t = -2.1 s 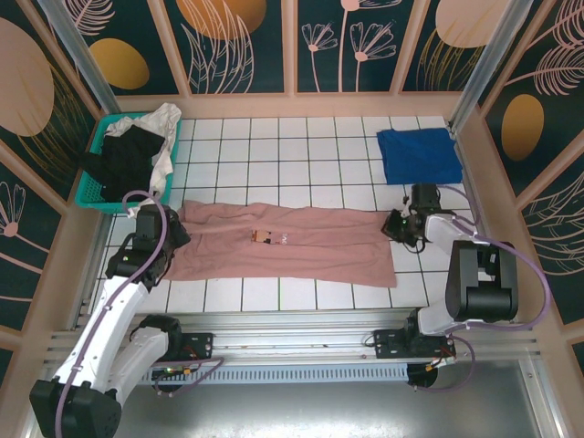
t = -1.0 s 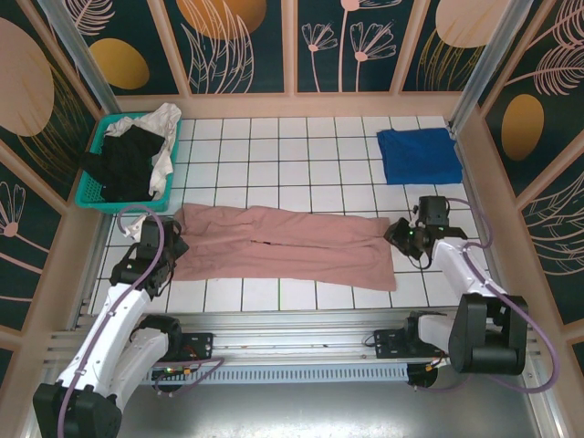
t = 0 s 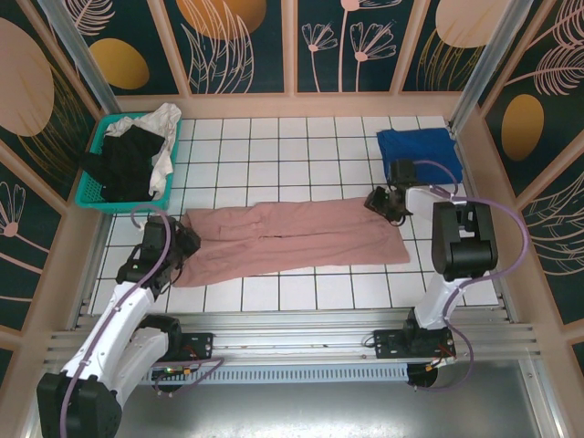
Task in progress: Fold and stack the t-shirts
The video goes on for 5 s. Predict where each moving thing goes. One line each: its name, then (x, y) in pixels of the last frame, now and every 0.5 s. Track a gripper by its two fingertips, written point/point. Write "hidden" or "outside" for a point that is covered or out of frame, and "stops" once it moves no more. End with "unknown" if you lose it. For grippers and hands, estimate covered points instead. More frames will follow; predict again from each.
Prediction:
pink t-shirt: (289, 238) (290, 238) (291, 237) (291, 236) (291, 236) (291, 236) (291, 236) (290, 223) stops
robot's left gripper: (185, 234)/(192, 229) (215, 219)/(225, 214) (223, 223)/(229, 221) (227, 218)/(227, 218) (258, 235)/(258, 235) (264, 253)/(278, 249) (231, 224)/(247, 215) (224, 198)/(241, 188) (211, 192)/(231, 182) (231, 157)/(246, 149) (255, 135)/(274, 127)
robot's right gripper: (371, 203)/(381, 207) (372, 187)/(383, 191) (374, 197)/(385, 201) (375, 198)/(386, 202) (376, 195)/(387, 199) (372, 193)/(383, 197) (354, 204)/(365, 206) (376, 216)/(387, 220) (355, 197)/(365, 200) (355, 220)/(366, 224) (325, 228)/(338, 228)

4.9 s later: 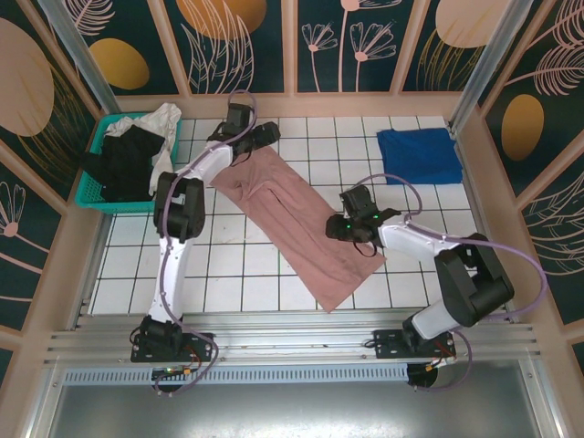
pink t-shirt: (295, 222) (288, 222) (283, 222) (281, 221) (279, 221) (279, 221) (279, 221) (277, 209) (274, 195) (272, 184) (271, 180)
robot's left gripper: (258, 132)/(277, 124) (251, 155)/(266, 147) (281, 132)/(295, 125) (272, 117)/(290, 111) (237, 234)/(255, 228) (250, 291)/(267, 287) (253, 298)/(262, 296) (262, 297)/(262, 297) (251, 267)/(252, 266) (240, 195)/(240, 195) (244, 179)/(244, 179)
robot's right gripper: (331, 227)/(344, 227) (313, 240)/(325, 238) (274, 252)/(287, 249) (304, 272)/(317, 271) (315, 280)/(329, 281) (321, 287)/(336, 287) (322, 289)/(335, 288) (322, 291)/(330, 291) (318, 268)/(318, 268) (306, 190)/(306, 190) (305, 172)/(307, 172)

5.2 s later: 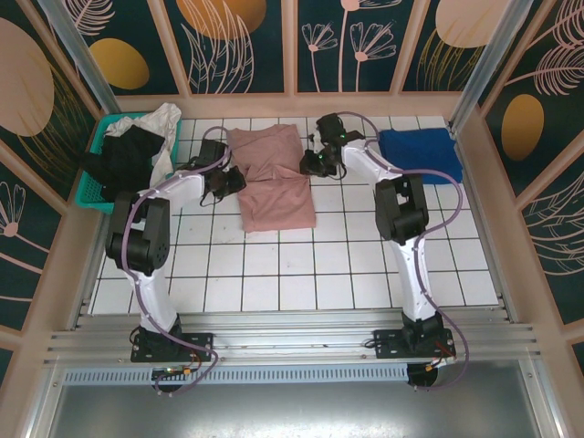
robot's left gripper: (241, 179)/(244, 177) (236, 166)/(248, 162) (234, 185)/(250, 179) (241, 182)/(248, 180) (241, 182)/(241, 182) (240, 210)/(241, 210) (237, 224)/(237, 223) (244, 190)/(244, 190) (243, 180)/(247, 179) (229, 182)/(241, 177) (229, 221)/(240, 216)
robot's right gripper: (303, 169)/(308, 169) (309, 172)/(316, 172) (304, 169)/(313, 169) (301, 170)/(307, 171) (303, 188)/(303, 188) (297, 209)/(298, 209) (302, 218)/(302, 218) (302, 189)/(303, 189) (302, 175)/(304, 174) (301, 190)/(308, 187) (282, 184)/(286, 182)

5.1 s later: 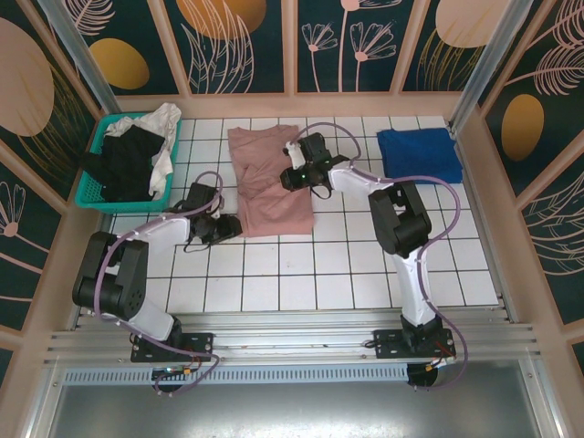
robot's left gripper: (230, 229)/(240, 224) (241, 231)/(246, 228) (244, 229)/(245, 229) (241, 225)/(241, 225) (237, 229)/(237, 229) (229, 237)/(235, 234) (234, 184)/(247, 180) (243, 187)/(243, 187) (234, 187)/(237, 186) (236, 191)/(240, 190) (231, 204)/(236, 201)
robot's right gripper: (283, 178)/(287, 176) (290, 175)/(297, 172) (263, 198)/(272, 190) (282, 190)/(292, 185) (284, 231)/(294, 223) (290, 228)/(300, 221) (296, 168)/(309, 165) (298, 177)/(310, 176) (297, 183)/(310, 181) (292, 183)/(301, 182) (290, 189)/(302, 187)

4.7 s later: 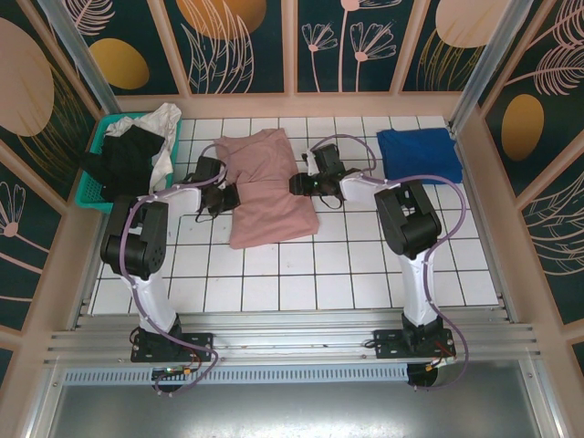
pink t-shirt: (265, 188) (262, 191) (260, 192) (262, 195) (265, 198) stops
robot's left gripper: (237, 196)/(238, 195) (229, 178)/(236, 175) (235, 152)/(243, 149) (246, 141)/(255, 138) (255, 142)/(267, 139) (228, 157)/(245, 154) (237, 208)/(239, 207) (216, 217)/(230, 210) (216, 247)/(230, 239) (218, 245)/(230, 239) (214, 247)/(223, 242)
robot's right gripper: (291, 183)/(302, 182) (271, 217)/(282, 212) (270, 231)/(280, 226) (262, 252)/(270, 245) (265, 254)/(273, 247) (281, 203)/(292, 199) (282, 189)/(292, 188) (297, 191)/(308, 190) (286, 250)/(299, 248) (291, 253)/(307, 249) (285, 256)/(296, 253)

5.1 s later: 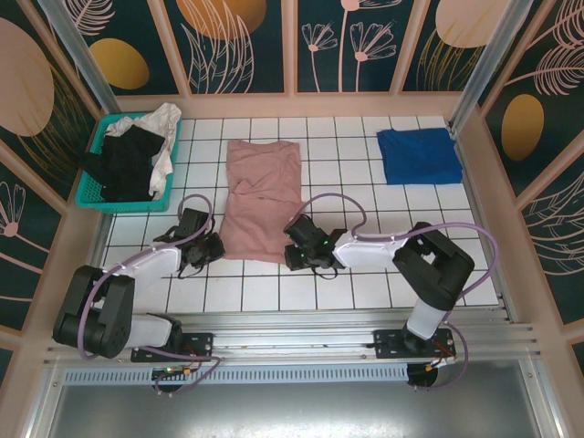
pink t-shirt: (262, 202) (261, 180) (260, 170) (261, 166) (262, 165) (262, 164) (262, 164) (256, 168) (249, 171) stops
robot's left gripper: (218, 245)/(221, 243) (224, 205)/(224, 204) (213, 146)/(213, 146) (221, 124)/(227, 120) (229, 134)/(239, 129) (236, 150)/(246, 146) (230, 158)/(243, 153) (231, 184)/(242, 179) (211, 184)/(226, 176) (209, 194)/(215, 190) (214, 191)/(214, 190)
robot's right gripper: (288, 256)/(293, 255) (284, 199)/(284, 199) (288, 146)/(288, 146) (295, 135)/(296, 135) (304, 143)/(314, 143) (287, 137)/(294, 137) (298, 143)/(306, 144) (279, 170)/(287, 170) (293, 180)/(302, 180) (271, 185)/(281, 184) (279, 188)/(279, 188)

